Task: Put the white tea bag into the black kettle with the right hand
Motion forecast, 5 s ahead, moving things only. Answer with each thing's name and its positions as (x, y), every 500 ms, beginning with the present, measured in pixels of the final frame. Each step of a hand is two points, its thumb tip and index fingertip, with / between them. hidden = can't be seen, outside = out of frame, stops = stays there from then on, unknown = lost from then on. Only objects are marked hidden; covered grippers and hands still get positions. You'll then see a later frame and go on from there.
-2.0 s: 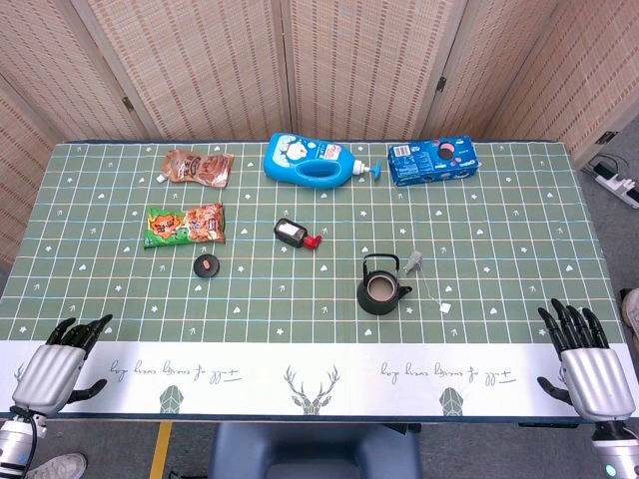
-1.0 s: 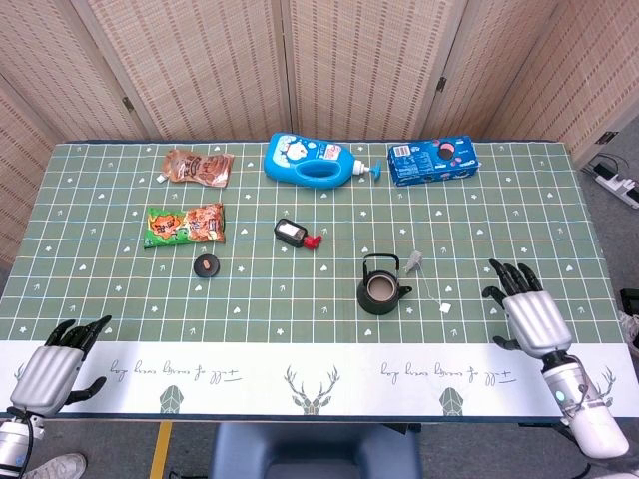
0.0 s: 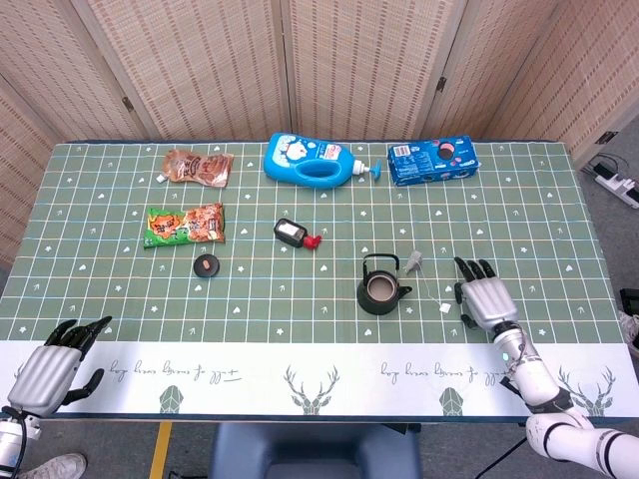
white tea bag: (414, 262) (414, 262) (414, 262) (414, 262) (414, 262) (414, 262) (414, 271) (414, 311) (390, 281) (385, 306) (382, 293)
right robot hand: (462, 316)/(459, 301) (454, 315)/(450, 301) (451, 314)/(447, 300) (446, 313)/(442, 300) (445, 311)/(441, 303) (444, 311)/(441, 302) (441, 303)/(440, 294) (429, 286)/(428, 276) (412, 269)/(411, 259) (400, 267)/(398, 257) (396, 267)/(395, 257)

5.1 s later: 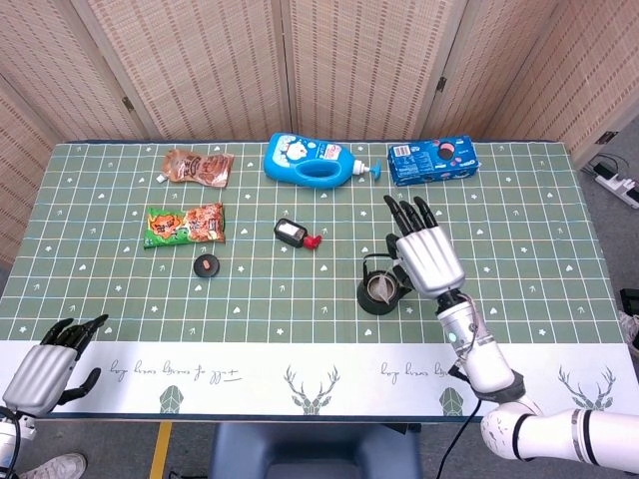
right robot hand: (395, 267)/(394, 257) (401, 271)/(399, 262) (411, 296)/(407, 284) (416, 327)/(401, 300) (425, 335)/(395, 286) (427, 335)/(398, 282) (416, 337)/(391, 286) (401, 334)/(376, 287) stops

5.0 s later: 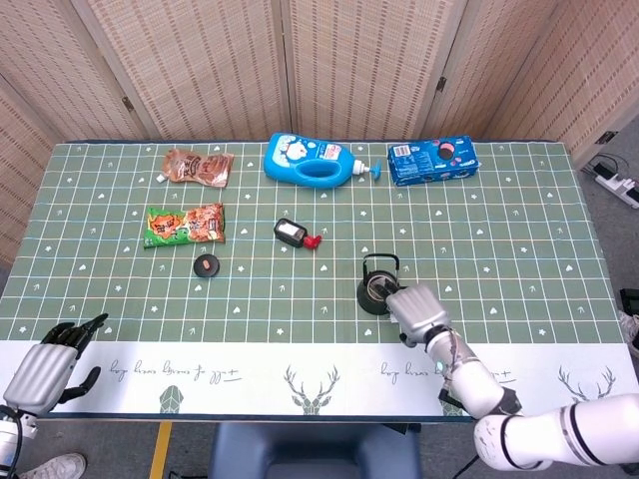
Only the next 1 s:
right robot hand: (402, 335)/(375, 286) (423, 324)/(393, 268) (514, 353)/(506, 298)

